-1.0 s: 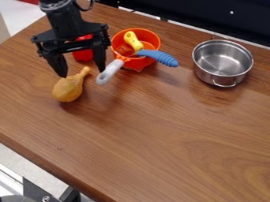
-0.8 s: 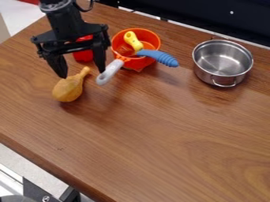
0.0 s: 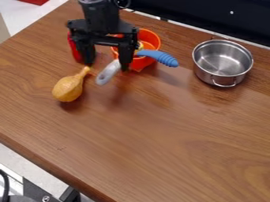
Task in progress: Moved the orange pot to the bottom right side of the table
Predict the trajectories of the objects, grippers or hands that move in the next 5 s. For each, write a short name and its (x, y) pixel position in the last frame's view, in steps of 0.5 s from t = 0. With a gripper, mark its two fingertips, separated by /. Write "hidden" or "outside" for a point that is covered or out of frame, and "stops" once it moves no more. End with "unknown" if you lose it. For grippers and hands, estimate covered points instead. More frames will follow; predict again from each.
orange pot with grey handle: (132, 52) (132, 52) (132, 52) (132, 51) (132, 51) (131, 51) (127, 53) (130, 84) (148, 113) (172, 122) (178, 135)
blue-handled fork: (152, 56) (152, 56) (152, 56) (153, 53) (154, 51) (155, 50) (152, 52) (154, 87) (170, 124) (190, 141) (193, 158)
yellow-handled knife: (135, 44) (135, 44) (135, 44) (135, 44) (135, 44) (135, 44) (130, 46) (131, 74) (149, 103) (178, 110) (186, 124)
black robot gripper: (89, 65)/(125, 71) (94, 65)/(126, 72) (101, 70)/(132, 78) (104, 69)/(130, 76) (107, 69)/(127, 75) (108, 70)/(125, 74) (101, 73)/(119, 78) (98, 107)/(116, 114) (109, 144)/(126, 152) (125, 154)/(137, 165) (126, 161)/(136, 174)

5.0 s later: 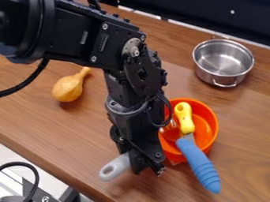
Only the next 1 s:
orange pot with grey handle: (178, 135) (175, 132) (174, 129)
blue-handled fork: (193, 158) (186, 156) (179, 156)
black robot gripper: (126, 161)/(136, 174) (119, 143)/(136, 160) (112, 127)/(140, 149)

